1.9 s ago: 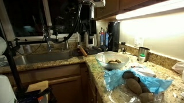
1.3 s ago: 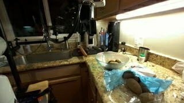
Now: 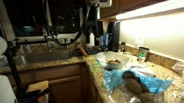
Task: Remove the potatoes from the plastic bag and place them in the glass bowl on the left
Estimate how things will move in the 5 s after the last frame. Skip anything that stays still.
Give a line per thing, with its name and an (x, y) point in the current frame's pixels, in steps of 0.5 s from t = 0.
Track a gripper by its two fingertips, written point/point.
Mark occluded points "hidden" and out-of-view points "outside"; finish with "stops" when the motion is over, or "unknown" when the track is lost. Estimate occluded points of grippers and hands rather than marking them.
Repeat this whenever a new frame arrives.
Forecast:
gripper: (97, 45)/(89, 43) (112, 51)/(100, 48) (118, 54)/(106, 51) (118, 54)/(105, 51) (122, 60)/(109, 56) (130, 69)/(115, 63) (135, 71)/(118, 66) (139, 74)/(121, 69) (138, 74)/(121, 69) (133, 77)/(117, 73) (135, 84)/(117, 80)

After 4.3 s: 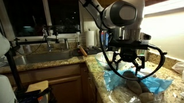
oblong brown potato: (134, 86) (134, 86) (134, 86) (134, 86) (134, 86) (134, 86) (134, 86) (134, 87) (132, 88) (132, 86) (131, 79)
gripper: (135, 75)/(118, 70) (133, 81)/(116, 76) (138, 84)/(121, 81) (143, 82)/(126, 82) (142, 82)/(127, 82) (138, 79)/(124, 79) (138, 81)/(124, 81) (136, 85)/(121, 84) (133, 87)/(124, 87) (133, 86)/(124, 85) (134, 78)/(125, 78)

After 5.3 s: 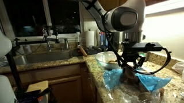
oblong brown potato: (130, 72) (125, 63) (119, 56) (112, 52) (108, 53) (107, 57) (106, 60) stops
oval brown potato: (125, 78) (128, 81) (129, 85) (130, 89) stops
gripper: (134, 73)/(124, 73) (131, 63)/(122, 63) (124, 57)/(116, 57) (116, 54)/(109, 54) (111, 55)/(105, 55) (111, 56)/(105, 56) (111, 57)/(105, 57) (115, 58)/(105, 58) (117, 58)/(107, 58) (119, 54)/(108, 54) (122, 53)/(110, 53)

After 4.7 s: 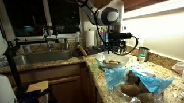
gripper: (120, 53)/(109, 54) (122, 52)/(110, 53) (126, 56)/(111, 56) (130, 66)/(113, 65) (130, 69)/(113, 67) (130, 69)/(112, 68) (132, 71)/(114, 68) (132, 78)/(114, 73) (137, 82)/(120, 75) stops

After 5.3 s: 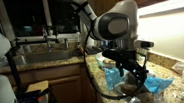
oval brown potato: (131, 90) (131, 90) (131, 90) (131, 90) (130, 89) (129, 88) (127, 85) (123, 79) (120, 72) (117, 64) (117, 57)
gripper: (137, 85)/(123, 76) (138, 88)/(125, 78) (139, 89)/(126, 79) (139, 94)/(126, 83) (135, 93)/(126, 85) (134, 93)/(127, 86) (131, 91)/(125, 84) (127, 84)/(120, 78) (124, 76)/(117, 71) (123, 66)/(116, 63) (121, 57)/(115, 56)

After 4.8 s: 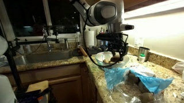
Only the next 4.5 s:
gripper: (121, 60)/(115, 58) (122, 57)/(115, 55) (123, 61)/(117, 60) (122, 62)/(116, 60) (121, 61)/(114, 60) (121, 63)/(111, 60) (122, 61)/(111, 59) (123, 55)/(111, 54) (124, 54)/(111, 53) (126, 58)/(113, 56)

